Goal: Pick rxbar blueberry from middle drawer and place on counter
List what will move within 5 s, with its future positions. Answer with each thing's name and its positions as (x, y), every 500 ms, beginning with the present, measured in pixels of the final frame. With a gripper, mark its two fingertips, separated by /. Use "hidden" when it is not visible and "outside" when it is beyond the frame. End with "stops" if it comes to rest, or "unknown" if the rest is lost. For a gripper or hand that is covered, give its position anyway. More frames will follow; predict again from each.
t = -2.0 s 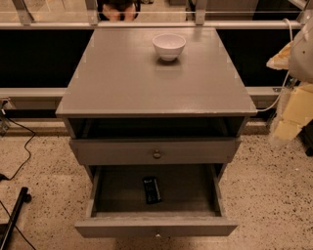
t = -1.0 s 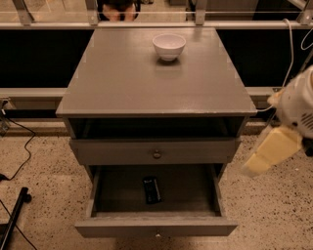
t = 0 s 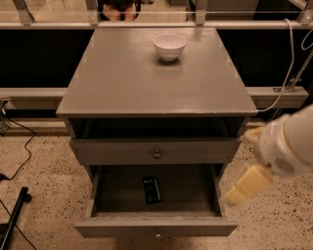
robot gripper with yellow fingers: (245, 135)/(225, 201) (219, 161)/(198, 218) (210, 158)/(186, 210) (205, 160)/(185, 213) (194, 170)/(184, 226) (187, 178)/(184, 235) (186, 179)/(183, 235) (181, 173)/(175, 223) (176, 172)/(169, 220) (171, 171)/(163, 216) (168, 168)/(158, 211)

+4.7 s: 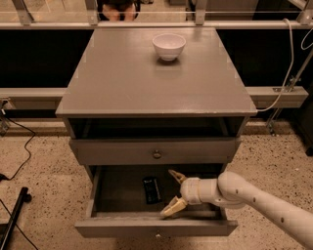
dark blue rxbar blueberry bar: (152, 190) (152, 190) (152, 190) (152, 190) (152, 190) (152, 190) (152, 190) (152, 189) (154, 185) (155, 182) (157, 181)
robot gripper with yellow fingers: (169, 170)/(161, 215) (167, 167)/(156, 208) (165, 163)/(152, 202) (159, 163)/(148, 201) (156, 164)/(147, 203) (156, 165)/(147, 205) (158, 167)/(150, 207) (155, 174)/(149, 199) (152, 180)/(150, 191) (151, 183)/(151, 185) (153, 180)/(153, 183)

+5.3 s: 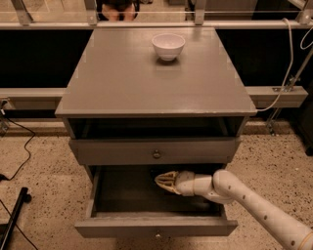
dark blue rxbar blueberry bar: (159, 180) (167, 184) (176, 188) (185, 188) (194, 179) (203, 169) (209, 158) (201, 205) (199, 205) stops
robot gripper with yellow fingers: (156, 179)/(156, 181) (162, 183)/(162, 186) (171, 187)/(171, 190) (181, 187)/(182, 189) (192, 177)/(192, 180) (202, 166)/(203, 168) (211, 153)/(211, 155) (223, 137)/(223, 140) (227, 130)/(228, 133) (227, 126)/(229, 139) (218, 129)/(223, 171)

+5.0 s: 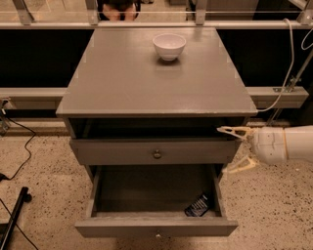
robot gripper with yellow fingers: (218, 129)/(223, 171) (218, 132)/(241, 192) (215, 140)/(240, 198) (196, 152)/(236, 198) (190, 166)/(241, 197) (200, 171)/(252, 193) (202, 174)/(254, 193) (193, 177)/(243, 198) (186, 179)/(235, 202) (184, 181)/(231, 205) (182, 183)/(227, 208)

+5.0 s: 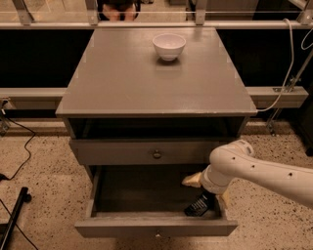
robot gripper with yellow fingers: (182, 183)/(227, 208) (178, 186)/(220, 210) (175, 190)/(214, 211) (174, 192)/(212, 212) (176, 194)/(213, 214) (178, 196)/(213, 215) (180, 198)/(214, 215) (188, 204)/(210, 214) (192, 206)/(208, 214) (192, 204)/(208, 213) (195, 199)/(208, 211)

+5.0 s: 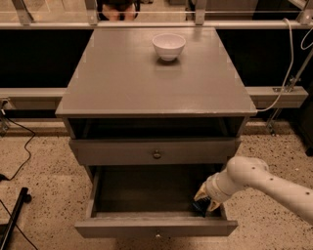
dark blue rxbar blueberry bar: (203, 203) (219, 198) (252, 196) (282, 177) (275, 166) (264, 145) (256, 118) (244, 95) (232, 73) (215, 69) (192, 76)
robot gripper with yellow fingers: (195, 199)/(208, 211) (210, 195)/(222, 208) (245, 194)/(258, 208) (274, 177)/(290, 191) (266, 165)/(282, 178) (256, 145)/(271, 157) (247, 118)/(262, 130) (236, 95)/(250, 106) (224, 73)/(239, 84) (206, 69)/(221, 83) (182, 76)/(198, 89)

